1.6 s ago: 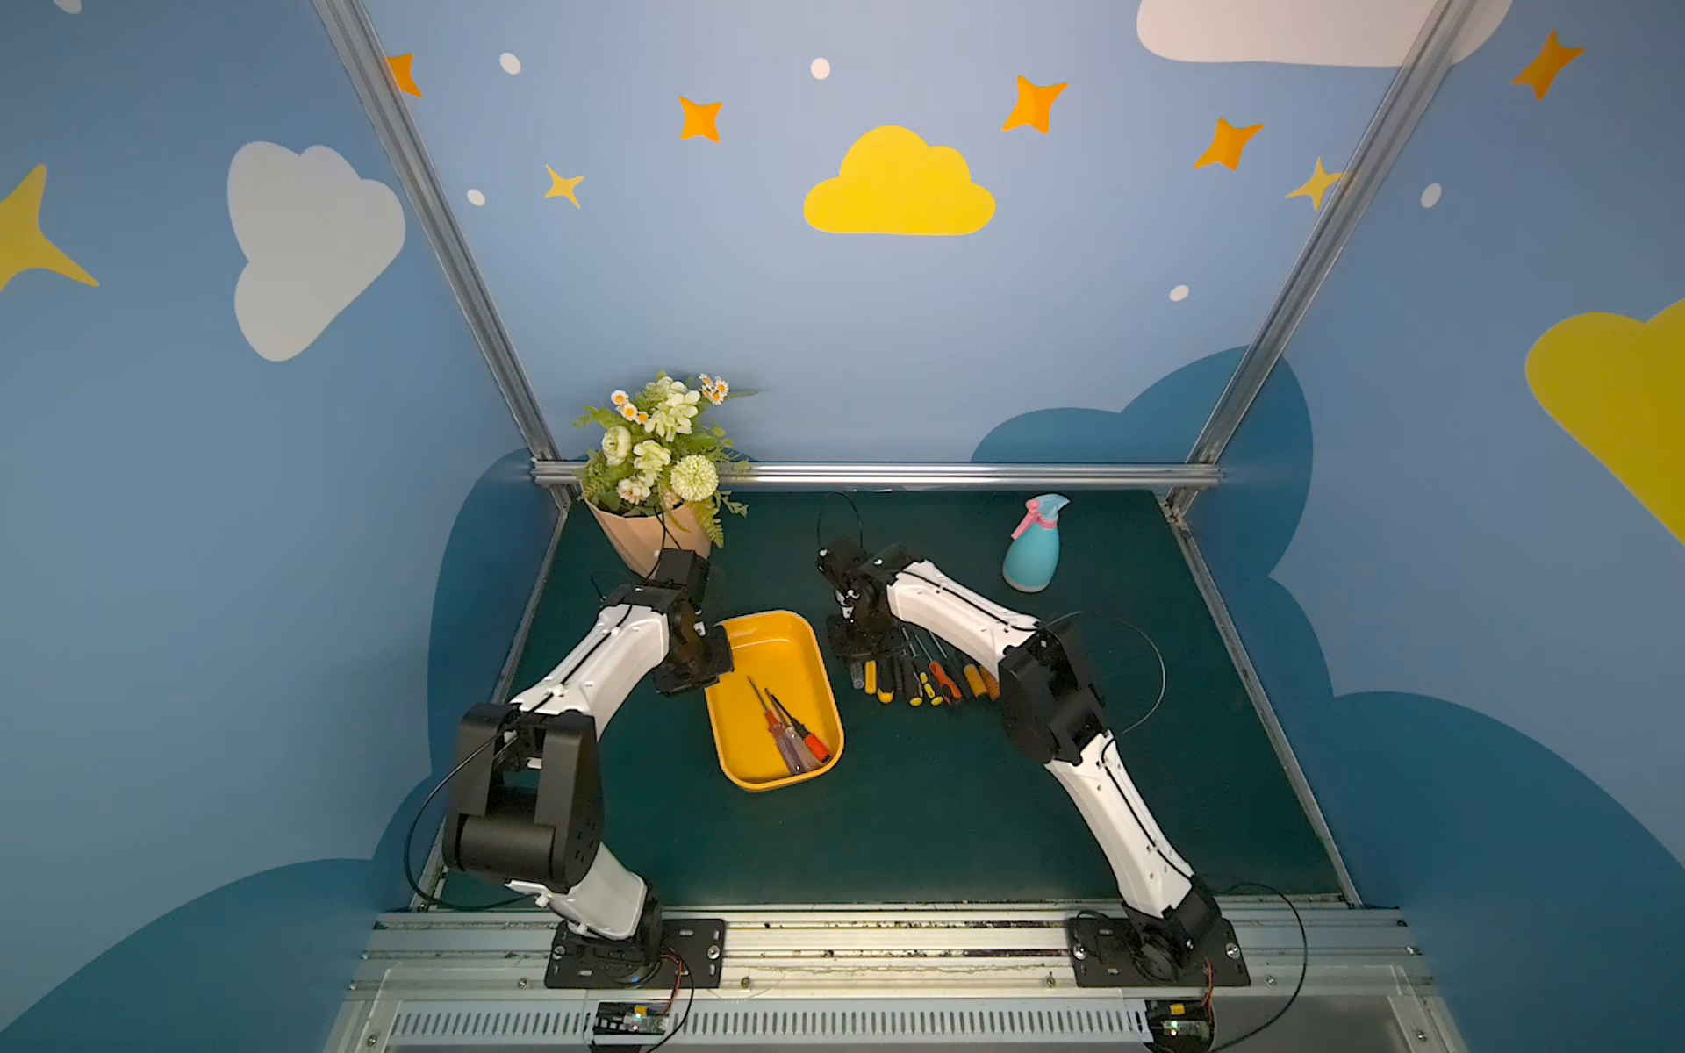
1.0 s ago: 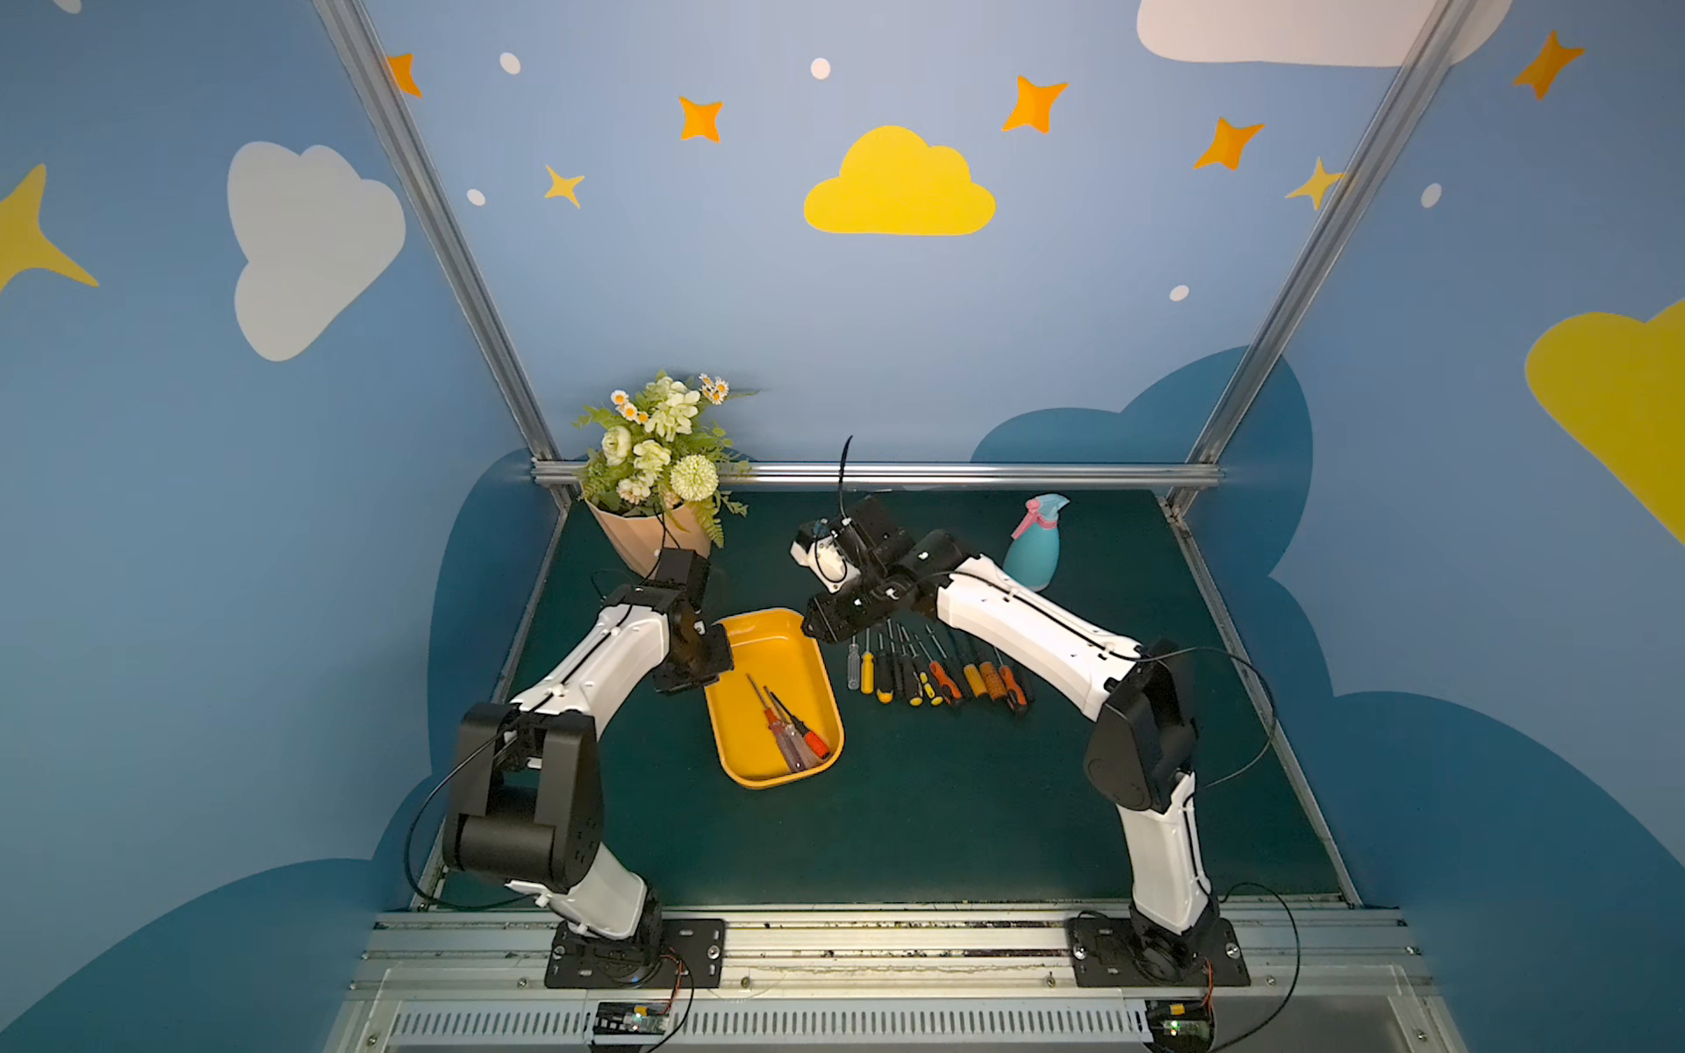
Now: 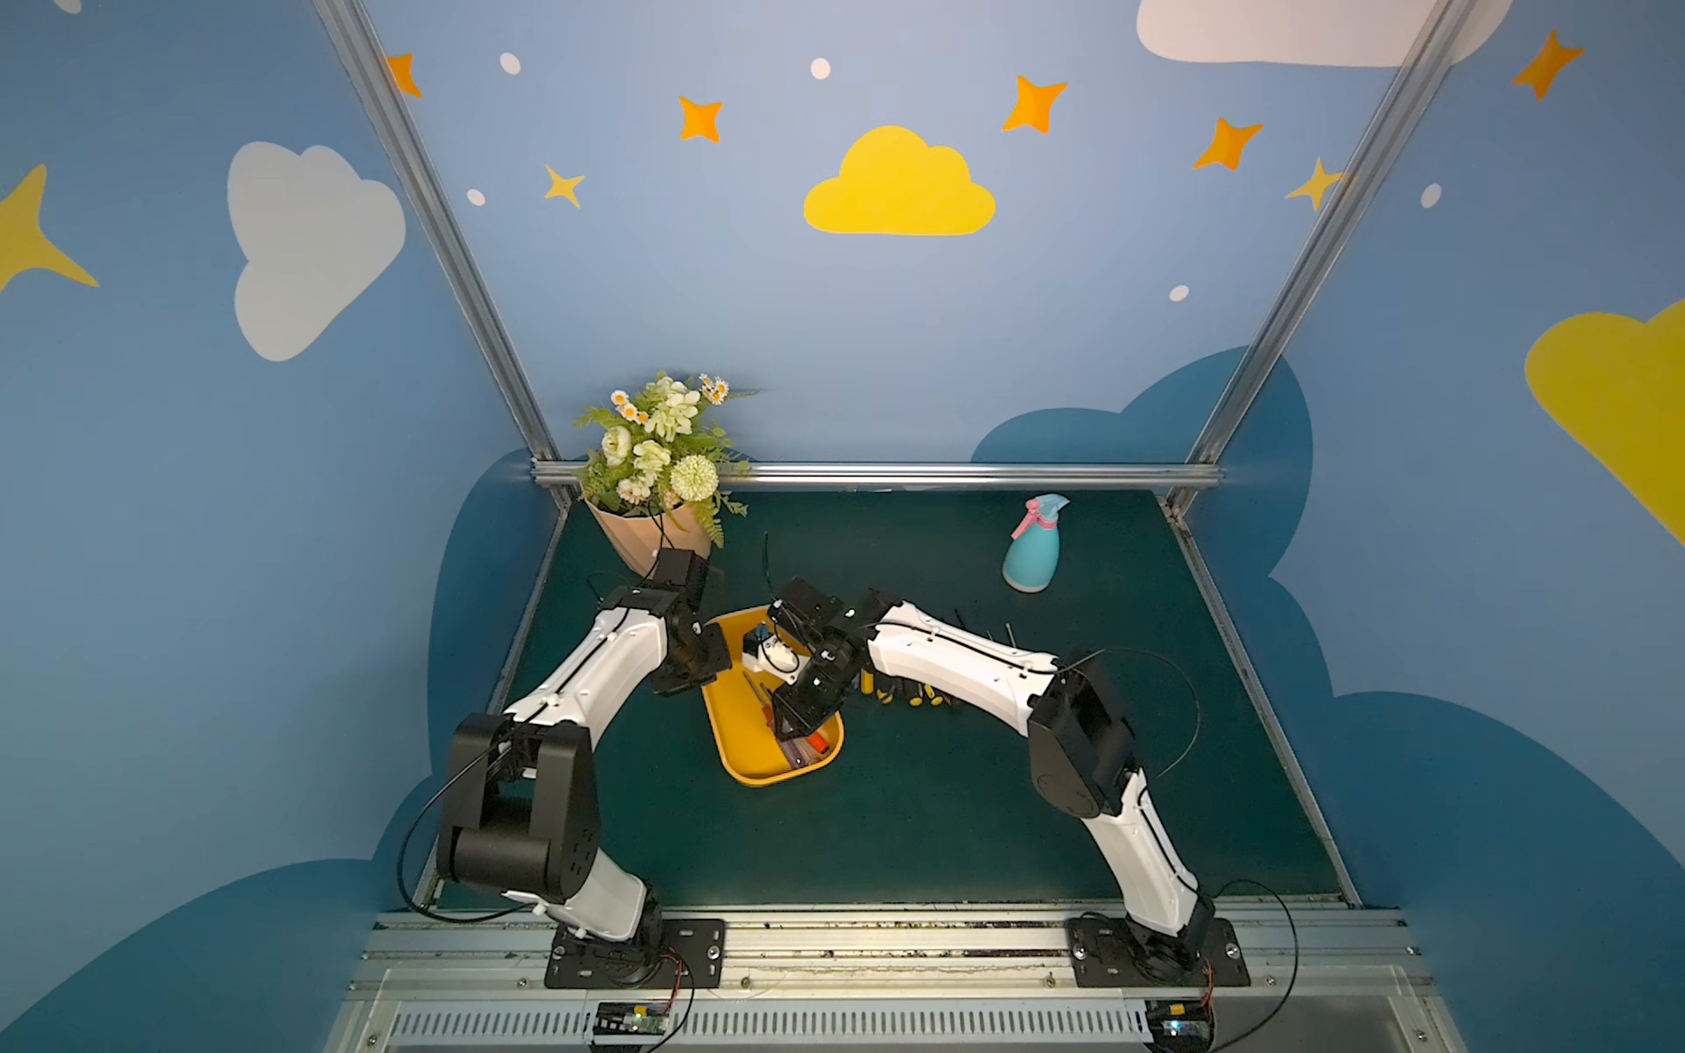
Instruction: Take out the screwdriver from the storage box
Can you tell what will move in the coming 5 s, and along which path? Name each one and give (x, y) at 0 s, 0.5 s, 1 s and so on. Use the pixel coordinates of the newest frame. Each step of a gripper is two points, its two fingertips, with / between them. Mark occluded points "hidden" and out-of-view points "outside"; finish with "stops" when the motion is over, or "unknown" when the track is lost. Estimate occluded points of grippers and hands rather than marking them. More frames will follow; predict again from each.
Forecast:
blue and red screwdriver: (777, 724) (780, 721) (784, 718) (794, 713) (807, 675) (821, 616) (824, 608) (831, 626) (838, 644) stops
right gripper: (779, 729)/(798, 734) (781, 732)/(798, 732) (784, 734)/(799, 729) (794, 731)/(806, 725) (808, 698)/(818, 693) (824, 645)/(835, 642) (824, 634)/(835, 632) (829, 646)/(842, 644) (834, 658)/(849, 656) (833, 648)/(852, 646) (833, 635)/(853, 635)

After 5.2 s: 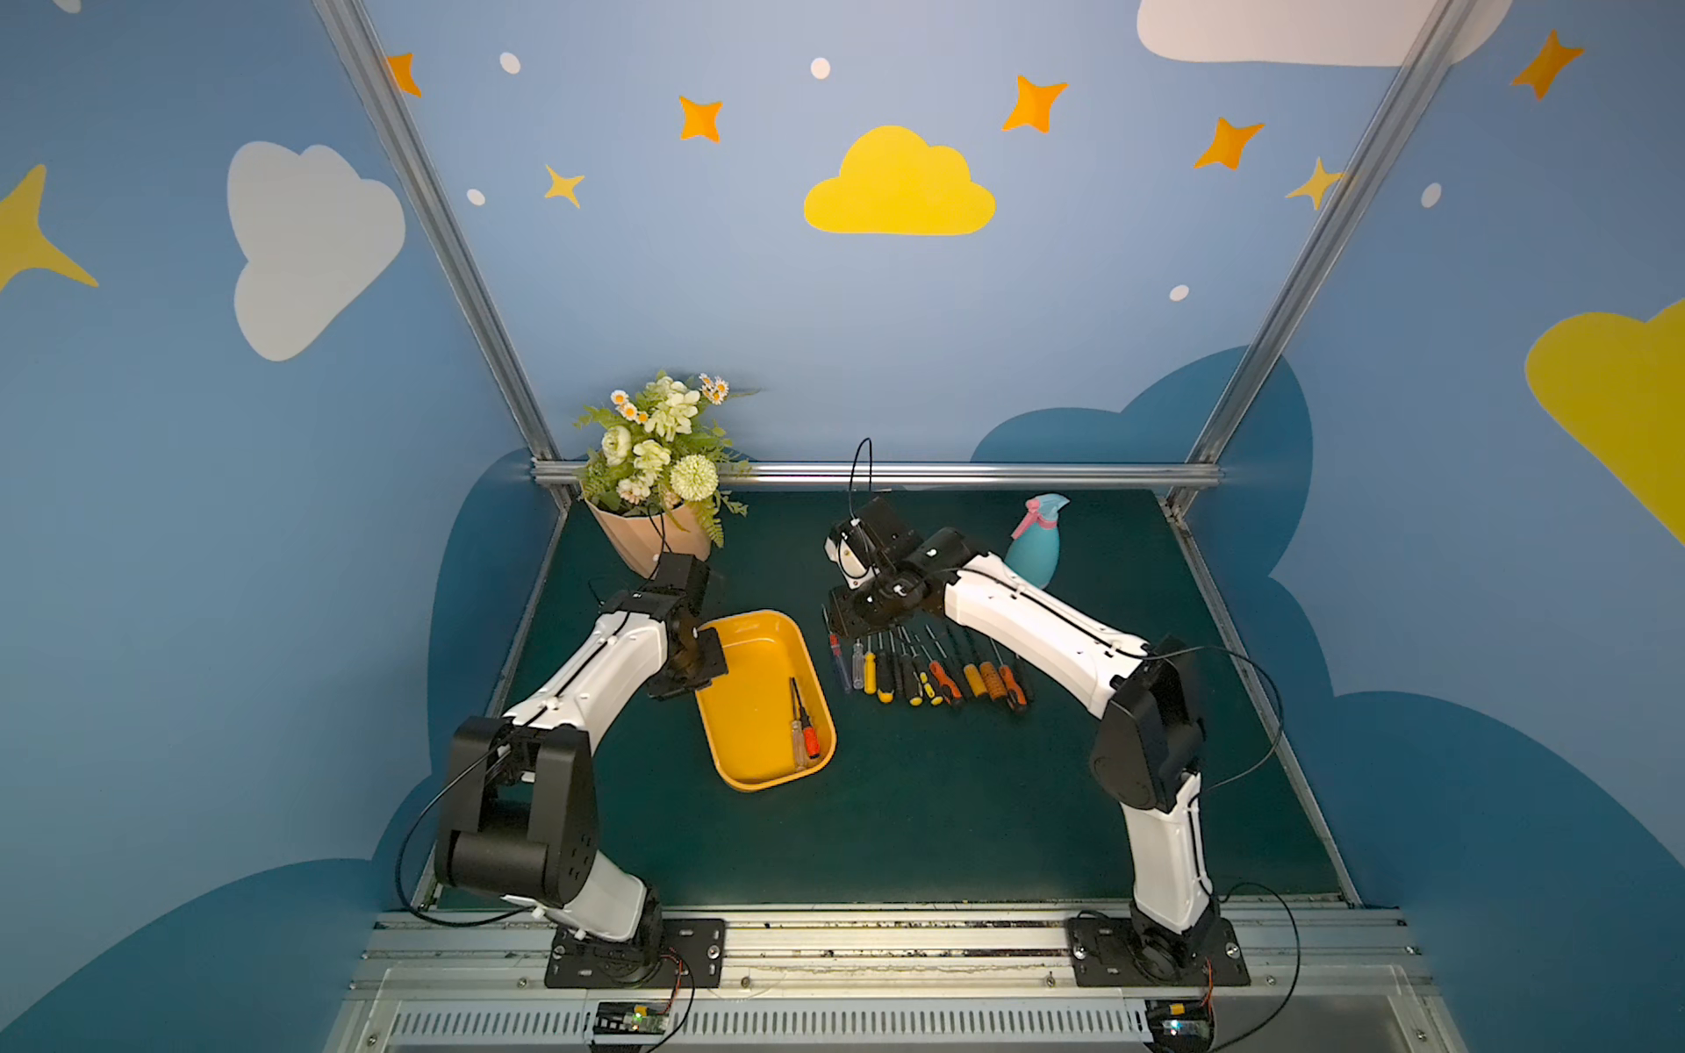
clear-handled screwdriver: (795, 732) (795, 727) (795, 722) (795, 719) (795, 719) (803, 690) (813, 655) (822, 631) (824, 656) stops
left gripper: (690, 684)/(700, 679) (690, 682)/(700, 676) (690, 679)/(700, 674) (690, 677)/(700, 671) (690, 677)/(700, 671) (683, 682)/(694, 677) (675, 689)/(686, 684) (667, 695)/(678, 690) stops
right gripper: (835, 632)/(853, 637) (817, 669)/(836, 673) (799, 707)/(819, 709) (785, 737)/(805, 736) (789, 735)/(803, 733) (800, 707)/(813, 704) (812, 672)/(825, 670) (821, 649)/(834, 647) (819, 670)/(832, 667) stops

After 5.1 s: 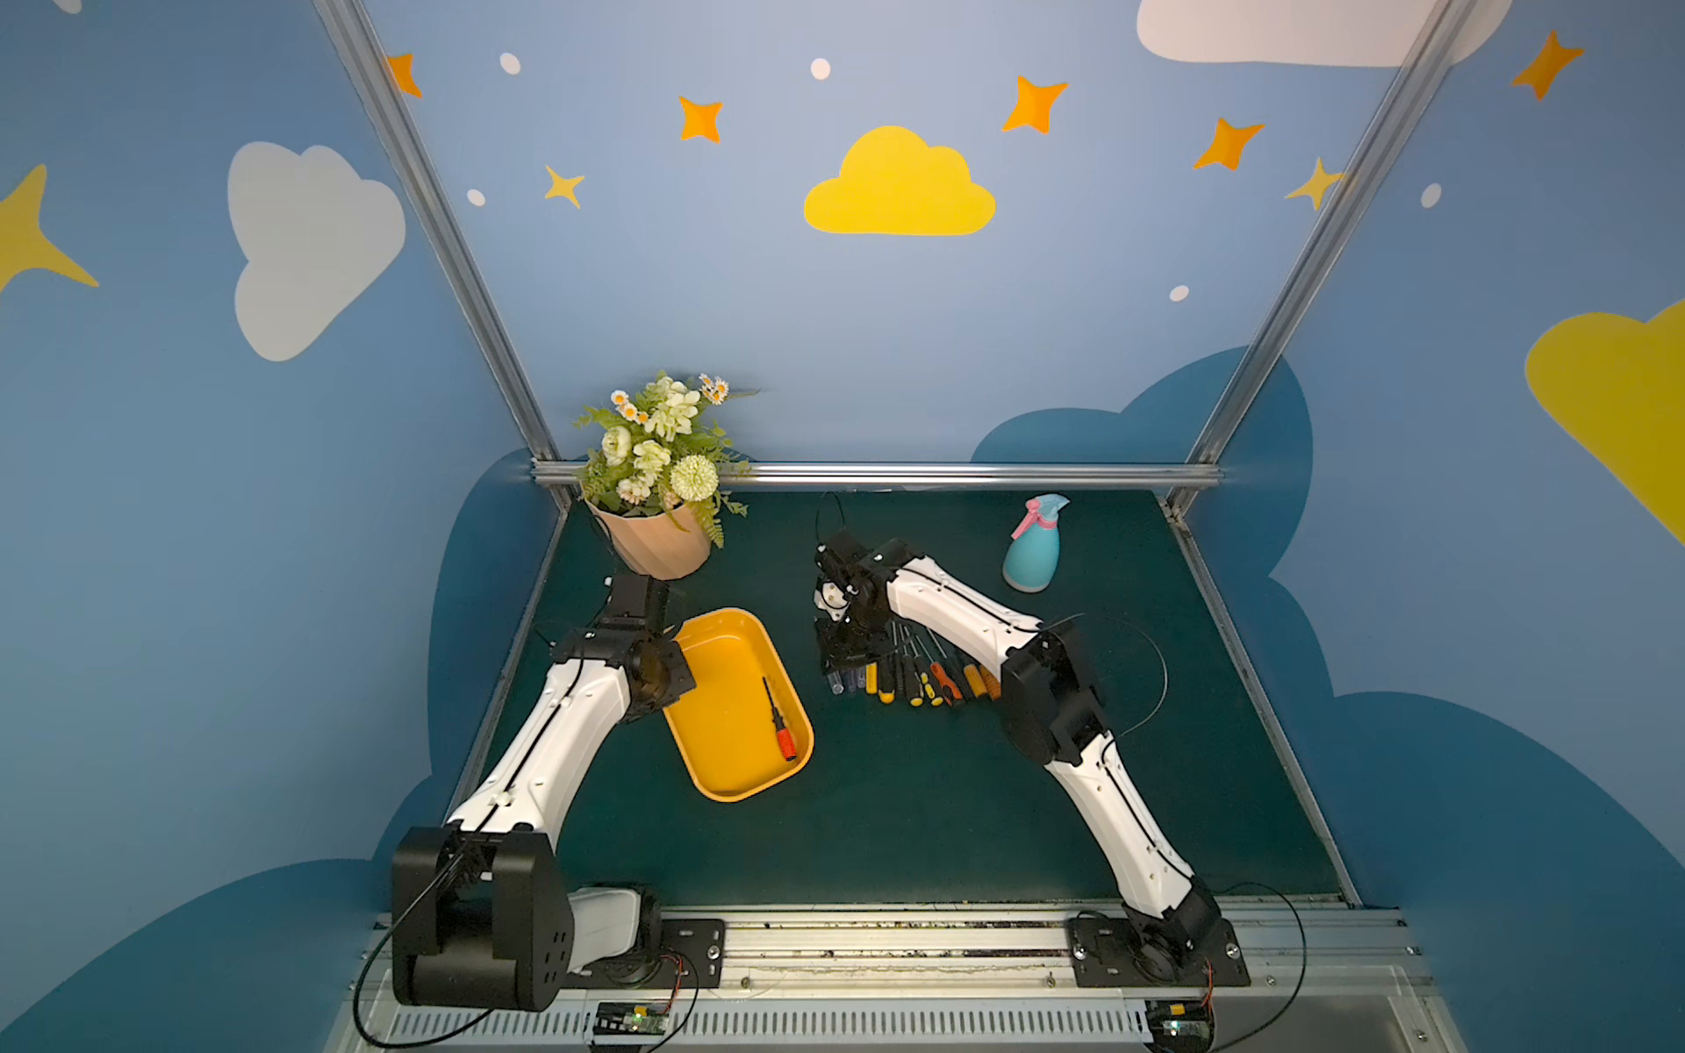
orange and black screwdriver: (779, 721) (782, 724) (785, 721) (787, 719) (792, 711) (792, 708) (792, 666) (819, 602) (806, 636) stops
right gripper: (824, 669)/(842, 666) (824, 642)/(842, 645) (800, 686)/(820, 686) (779, 727)/(800, 721) (787, 729)/(806, 719) (790, 722)/(803, 716) (792, 684)/(805, 679) (818, 620)/(832, 617) (803, 652)/(817, 649) (811, 652)/(824, 649) (814, 648)/(831, 645)

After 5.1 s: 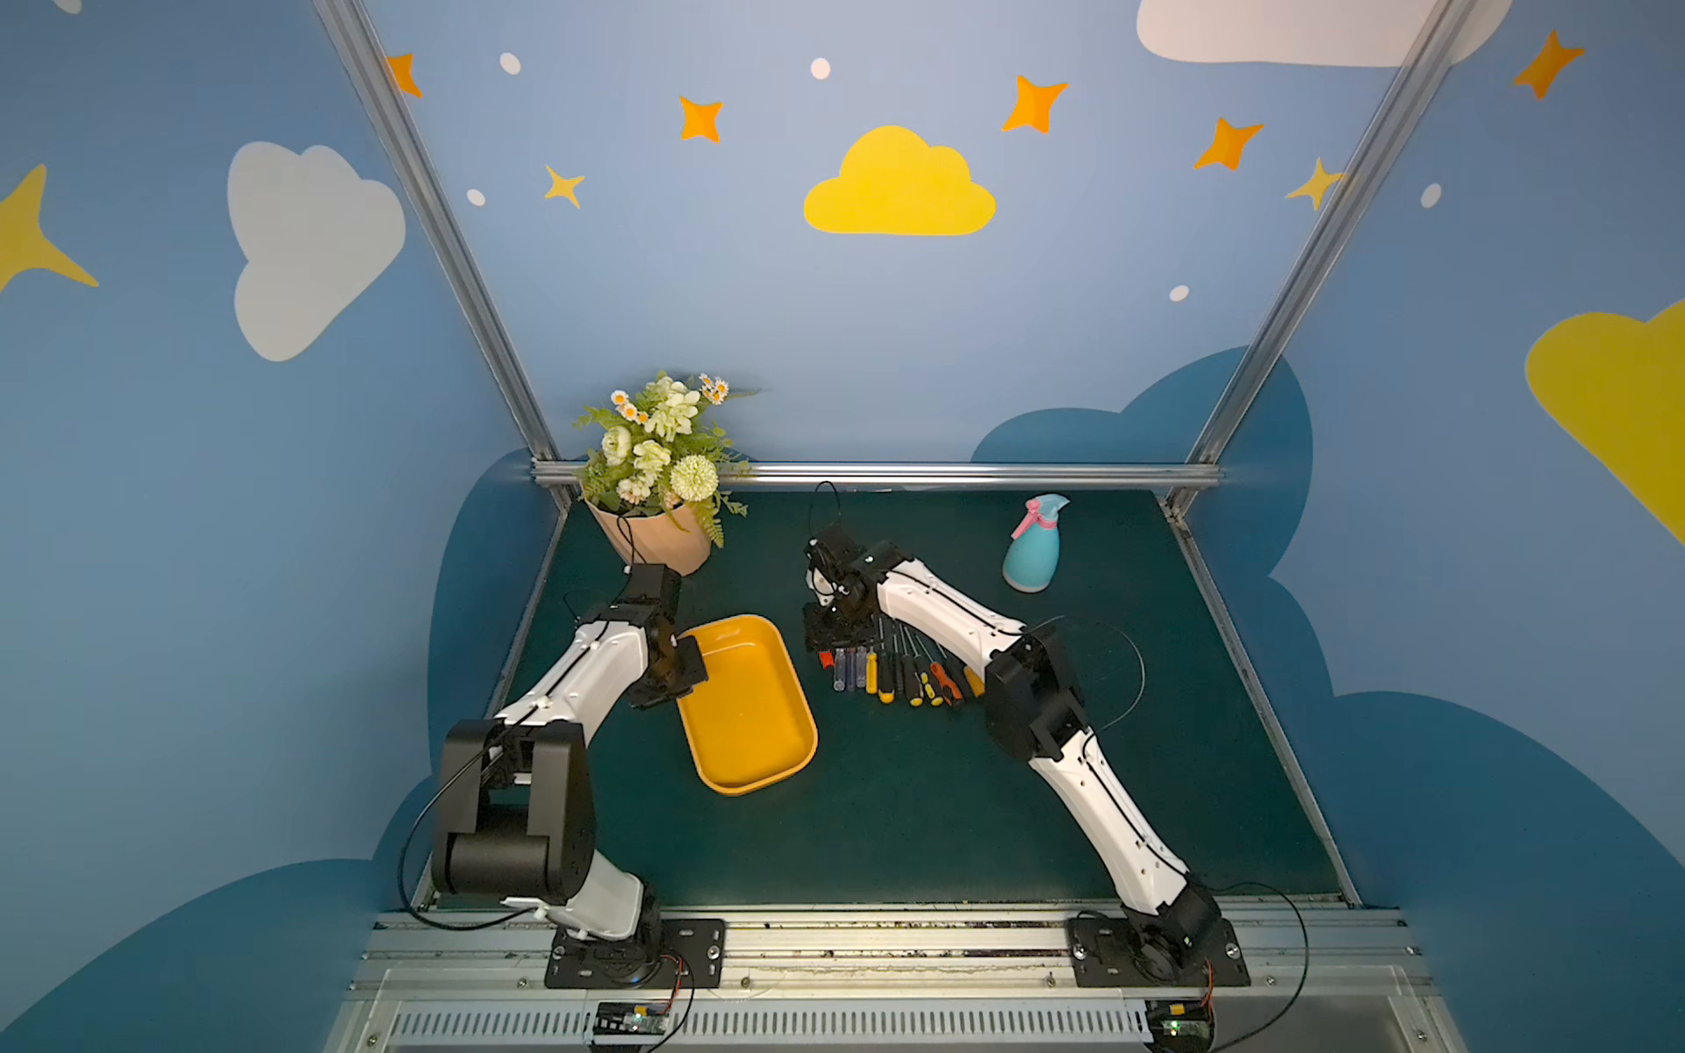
yellow storage box: (742, 703) (742, 706) (745, 696) (752, 667) (756, 655) stops
left gripper: (671, 692)/(682, 687) (675, 686)/(685, 682) (681, 671)/(691, 669) (690, 643)/(701, 642) (692, 632)/(706, 632) (686, 608)/(718, 608) (661, 595)/(698, 598) (630, 654)/(667, 660) (635, 737)/(671, 748) (645, 758)/(679, 774) (635, 738)/(671, 750)
right gripper: (814, 648)/(832, 645) (838, 618)/(857, 620) (871, 606)/(889, 611) (915, 621)/(934, 624) (966, 634)/(985, 637) (993, 638)/(1012, 640) (1021, 642)/(1039, 644) (1042, 652)/(1061, 655) (1053, 663)/(1071, 666) stops

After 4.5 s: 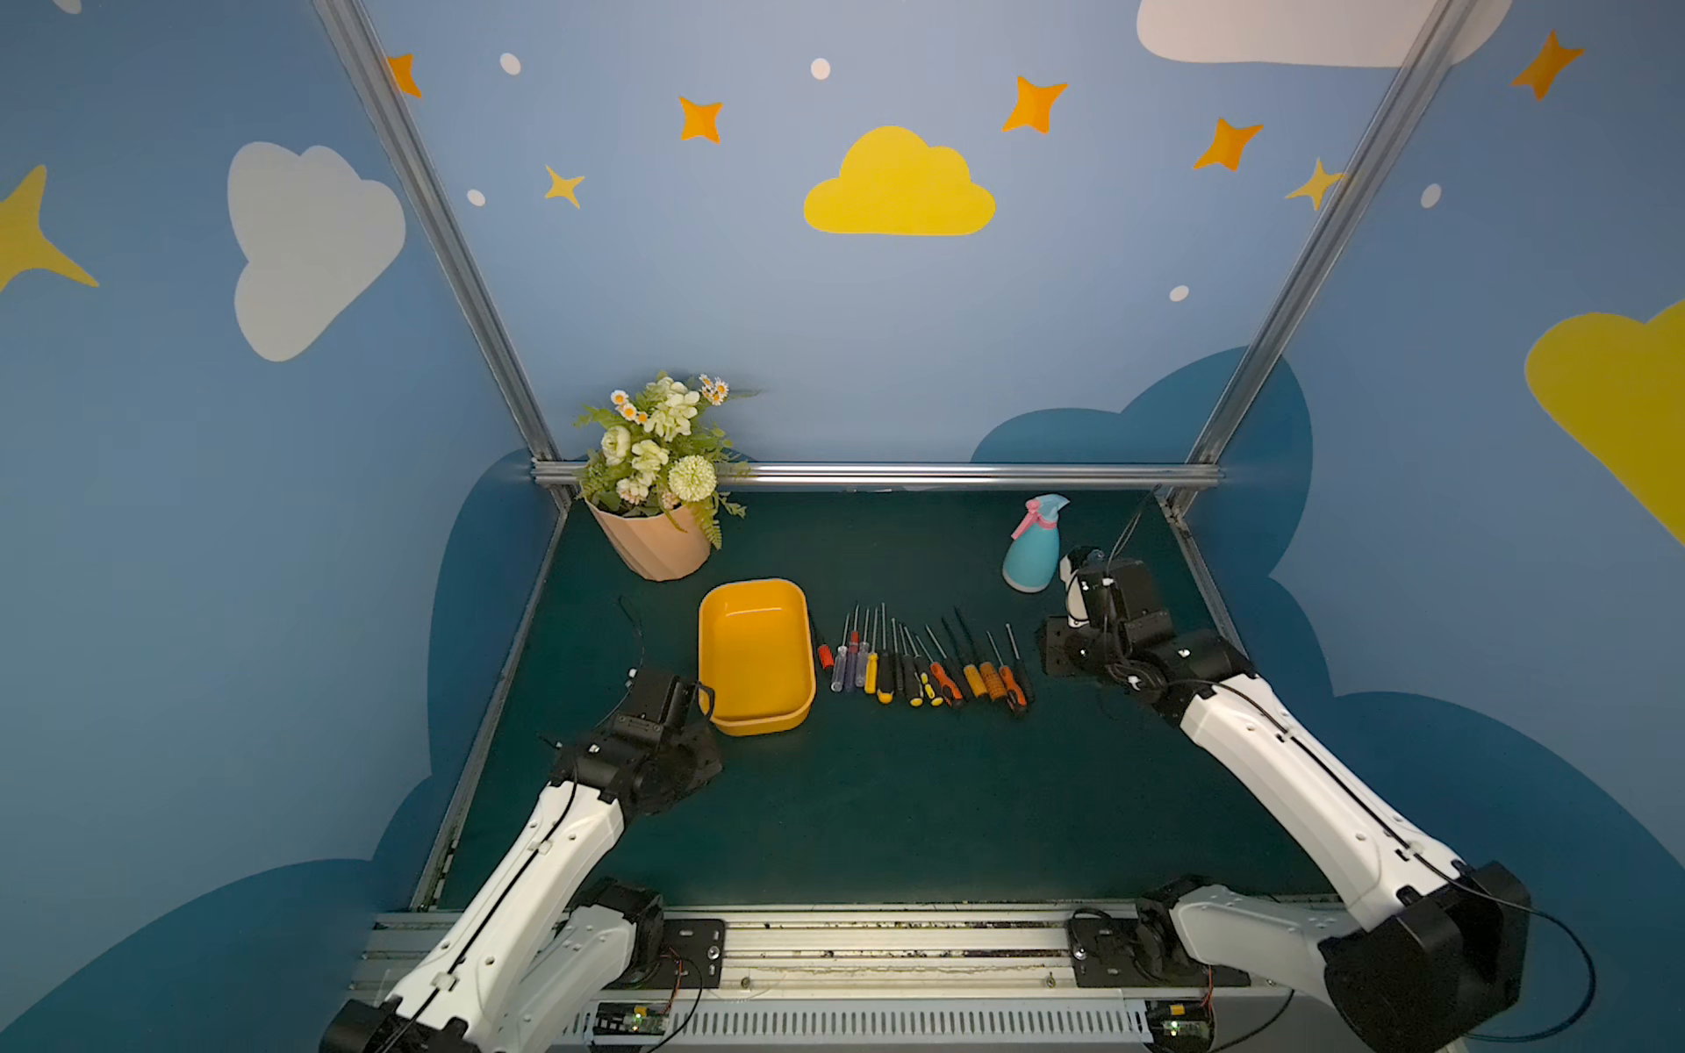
left gripper: (645, 758)/(679, 774) (635, 738)/(671, 750) (626, 718)/(664, 727) (616, 698)/(656, 703) (615, 692)/(656, 695) (614, 686)/(656, 686) (610, 678)/(652, 678) (620, 672)/(662, 672) stops
right gripper: (1056, 669)/(1074, 671) (1057, 670)/(1076, 673) (1058, 672)/(1078, 675) (1058, 674)/(1079, 677) (1074, 676)/(1097, 679) (1089, 679)/(1115, 681) (1099, 669)/(1129, 672) stops

